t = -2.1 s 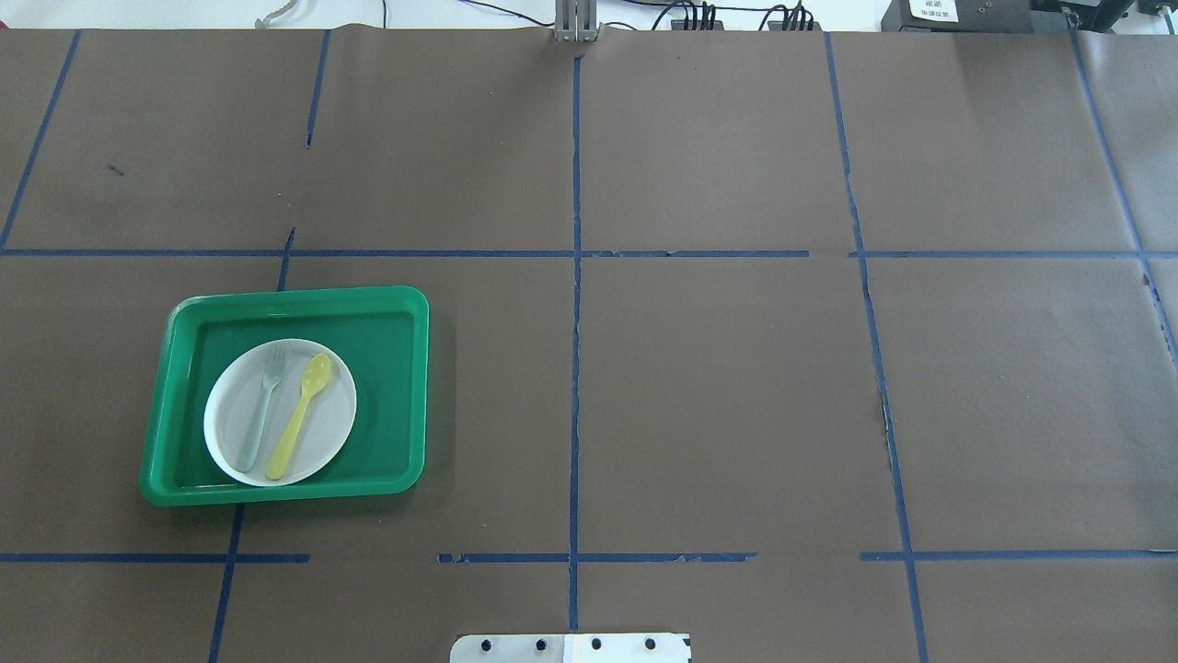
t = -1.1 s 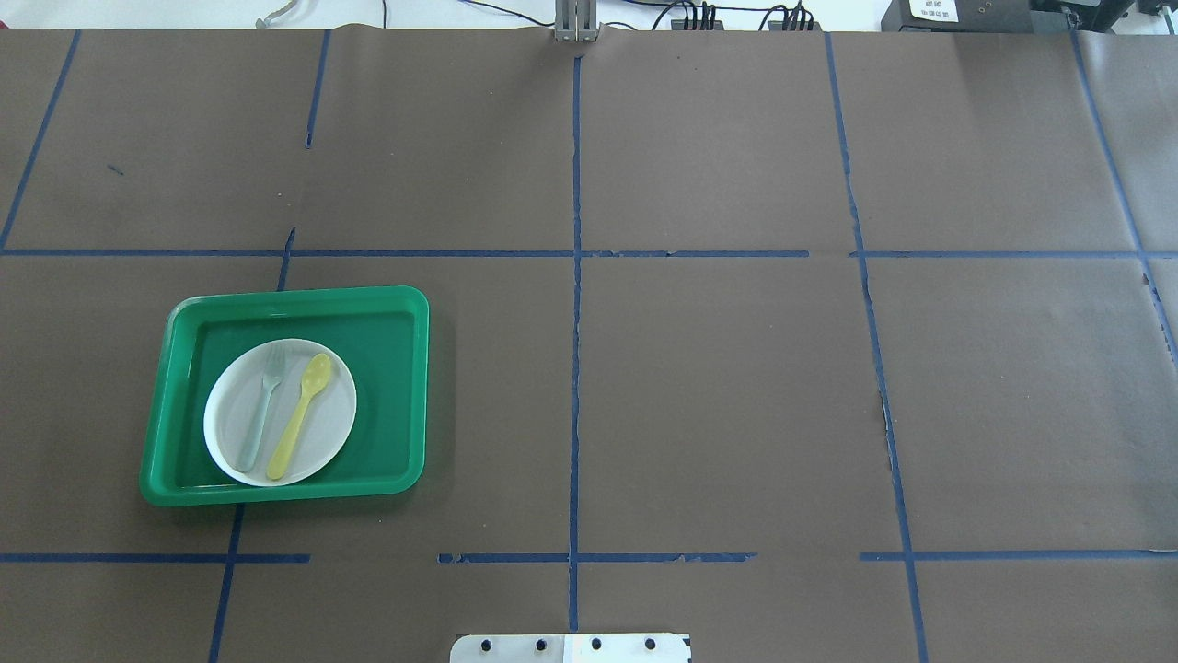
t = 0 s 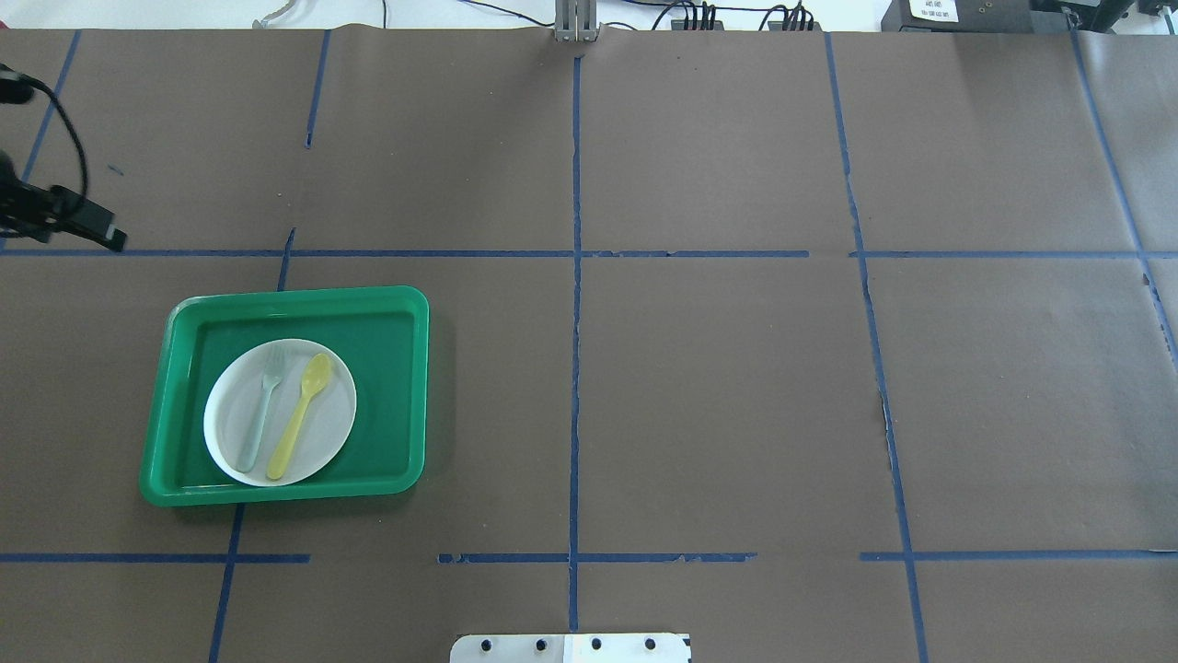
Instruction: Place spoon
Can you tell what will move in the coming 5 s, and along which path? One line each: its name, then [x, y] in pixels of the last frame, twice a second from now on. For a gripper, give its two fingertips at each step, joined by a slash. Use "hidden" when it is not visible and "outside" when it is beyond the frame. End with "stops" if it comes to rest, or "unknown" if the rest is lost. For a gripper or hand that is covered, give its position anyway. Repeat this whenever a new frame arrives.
yellow plastic spoon: [302, 413] [302, 413] [302, 413] [302, 413] [302, 413] [302, 413] [300, 414] [303, 410] [326, 394] [350, 377] [376, 373]
robot's left gripper: [93, 257]/[162, 267] [203, 329]/[257, 338] [258, 374]/[303, 383] [272, 393]/[315, 403] [273, 397]/[314, 406] [275, 402]/[313, 411] [277, 407]/[312, 416] [289, 414]/[302, 417] [287, 409]/[298, 410] [337, 378]/[349, 377] [376, 368]/[388, 367]

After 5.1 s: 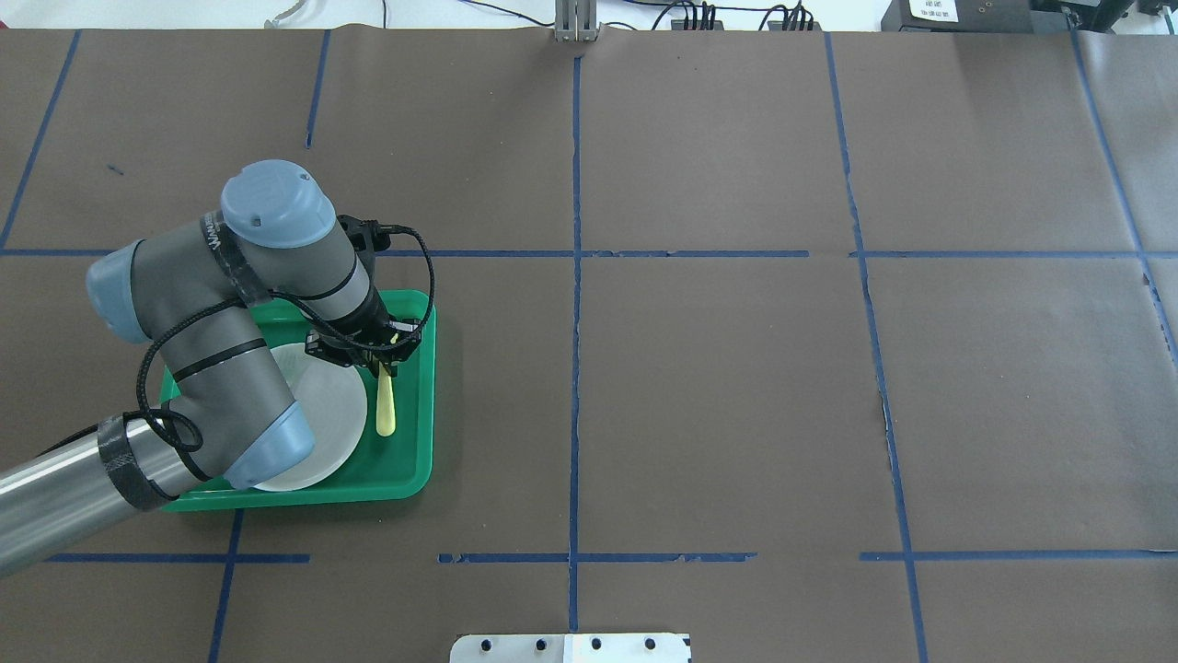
robot's left gripper: [378, 371]/[389, 370] [360, 361]/[395, 357] [277, 229]/[321, 220] [54, 150]/[101, 149] outside outside outside outside outside stops

